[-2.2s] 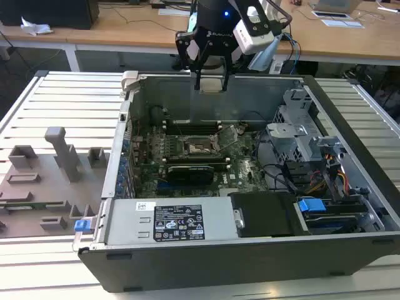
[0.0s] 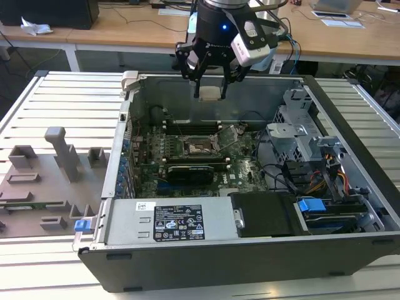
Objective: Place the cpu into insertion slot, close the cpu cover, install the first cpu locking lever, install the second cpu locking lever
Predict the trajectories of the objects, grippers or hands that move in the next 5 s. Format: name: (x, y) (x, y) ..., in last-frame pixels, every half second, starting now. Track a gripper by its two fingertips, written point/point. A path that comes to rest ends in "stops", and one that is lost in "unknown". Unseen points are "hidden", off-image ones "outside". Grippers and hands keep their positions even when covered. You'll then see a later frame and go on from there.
square silver CPU: (209, 94) (209, 95) (209, 97) (209, 99) (209, 101) (208, 102) (208, 103) (208, 105) (208, 106) stops
gripper: (220, 98)/(198, 97) (220, 99)/(198, 98) (220, 100)/(198, 100) (219, 102)/(198, 101) (219, 104)/(198, 103) (219, 105)/(198, 105) (219, 107)/(197, 106) (218, 108)/(197, 107) (218, 110)/(197, 109) stops

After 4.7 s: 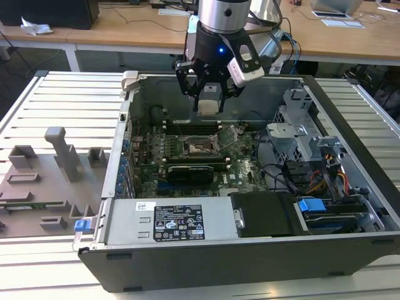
square silver CPU: (208, 107) (208, 109) (208, 110) (207, 111) (207, 112) (206, 111) (206, 112) (206, 114) stops
gripper: (218, 111)/(197, 110) (218, 112)/(197, 111) (218, 113)/(197, 112) (218, 115)/(197, 114) (217, 116)/(197, 115) (216, 114)/(196, 114) (216, 115)/(196, 115) (216, 117)/(196, 116) (215, 118)/(196, 118) stops

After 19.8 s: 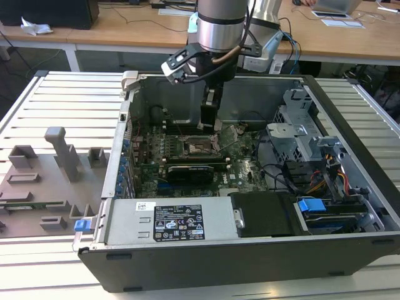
gripper: (208, 133)/(212, 121) (208, 133)/(212, 121) (209, 133)/(211, 121) (211, 133)/(210, 120) (211, 133)/(210, 120) (208, 133)/(208, 120) (207, 134)/(206, 121) (207, 136)/(206, 123) (206, 138)/(206, 125) stops

